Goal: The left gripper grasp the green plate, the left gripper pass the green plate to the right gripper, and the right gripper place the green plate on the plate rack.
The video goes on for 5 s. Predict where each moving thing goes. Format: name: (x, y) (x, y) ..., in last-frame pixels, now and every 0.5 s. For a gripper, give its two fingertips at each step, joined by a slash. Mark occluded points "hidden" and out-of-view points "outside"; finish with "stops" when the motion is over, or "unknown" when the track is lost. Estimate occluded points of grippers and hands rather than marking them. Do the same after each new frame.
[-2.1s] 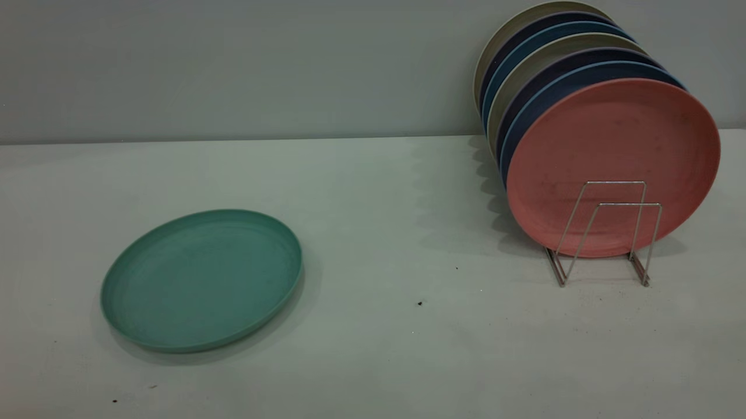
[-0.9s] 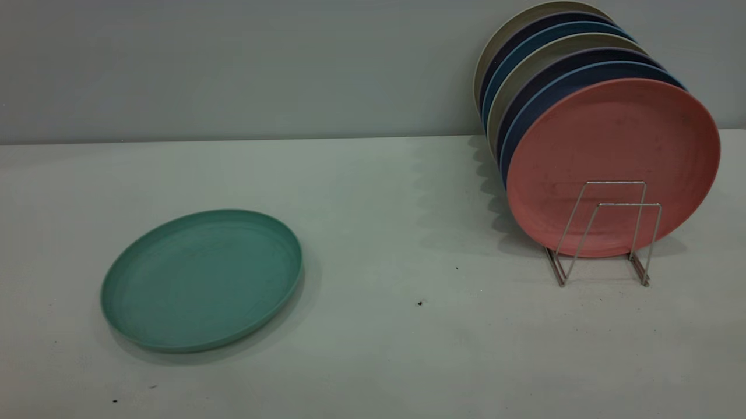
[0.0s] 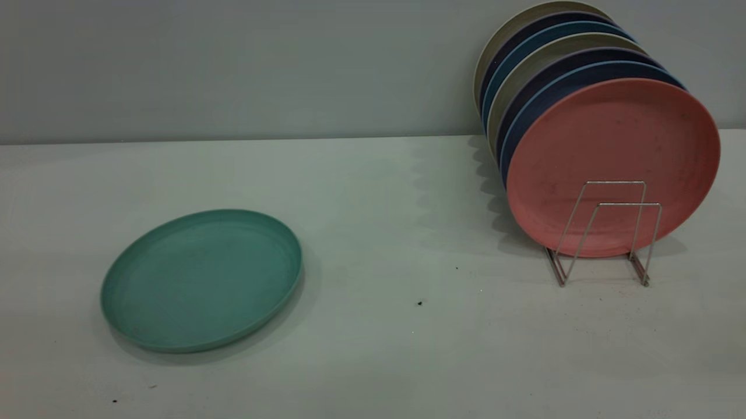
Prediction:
green plate: (202, 280) (202, 280) (202, 280) (202, 280) (224, 277) (236, 252) (299, 242) (344, 239) (375, 243) (388, 243) (423, 236)
robot's left gripper: outside (51, 247)/(104, 229) (81, 290)/(120, 260) (101, 332)/(136, 300) (135, 309)/(137, 307) (131, 260)/(132, 260) (216, 248)/(217, 248) (258, 245)/(258, 244) (281, 250)/(281, 250) (285, 248)/(286, 248) (313, 235)/(314, 234)
robot's right gripper: outside outside (731, 186)/outside (732, 179)/outside (731, 175)/outside (663, 208)/(696, 212) (516, 234)/(540, 238) (484, 213)/(507, 218) (487, 208)/(510, 213) (489, 205)/(511, 211) (493, 207)/(500, 210)

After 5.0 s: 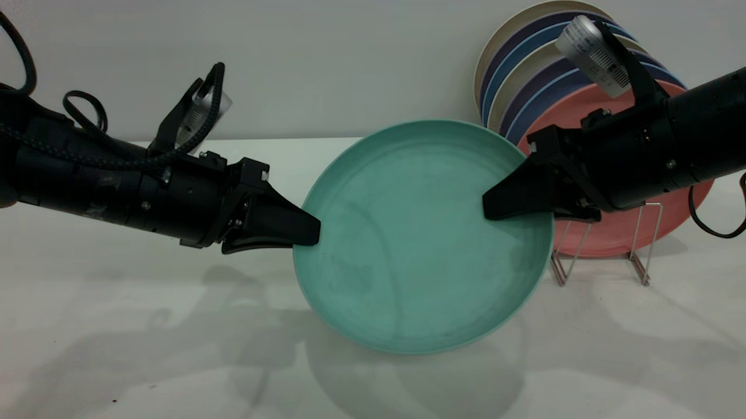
green plate: (423, 236) (517, 239) (610, 241) (647, 154) (650, 103) (641, 104) (634, 127) (630, 169) (629, 189) stops
robot's left gripper: (313, 235)/(314, 234) (218, 225)/(247, 195) (115, 271)/(156, 253) (105, 282)/(146, 265) (105, 282)/(146, 265) (104, 281)/(146, 265) (105, 281)/(146, 265) (100, 278)/(142, 261) outside/(34, 204) outside outside
robot's right gripper: (493, 207)/(500, 210) (517, 216)/(521, 216) (605, 178)/(606, 173) (679, 44)/(677, 38) outside (647, 16)/(646, 10) (642, 45)/(641, 39) (635, 100)/(631, 69) (702, 23)/outside outside outside

